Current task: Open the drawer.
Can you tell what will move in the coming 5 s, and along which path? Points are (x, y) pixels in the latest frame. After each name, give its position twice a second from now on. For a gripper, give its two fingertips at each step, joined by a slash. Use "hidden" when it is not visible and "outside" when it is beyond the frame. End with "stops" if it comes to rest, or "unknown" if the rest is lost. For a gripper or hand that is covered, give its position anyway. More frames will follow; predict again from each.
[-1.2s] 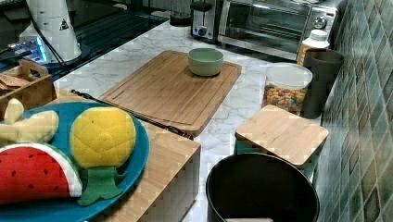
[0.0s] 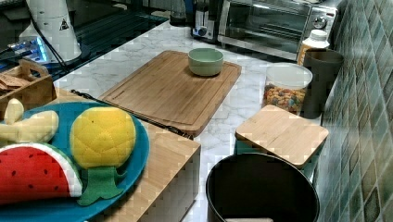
wooden drawer with black handle: (81, 161) (81, 161) (81, 161) (81, 161) (81, 161) (82, 159) (89, 153) (104, 140) (122, 125) (142, 110) (154, 101)
black robot gripper: outside outside (131, 92)/(166, 80) (127, 102)/(161, 93) (121, 118)/(154, 114) (119, 121)/(152, 122) (124, 114)/(158, 117) (138, 104)/(172, 107) (151, 93)/(183, 96) (165, 82)/(194, 85) (173, 75)/(200, 78)

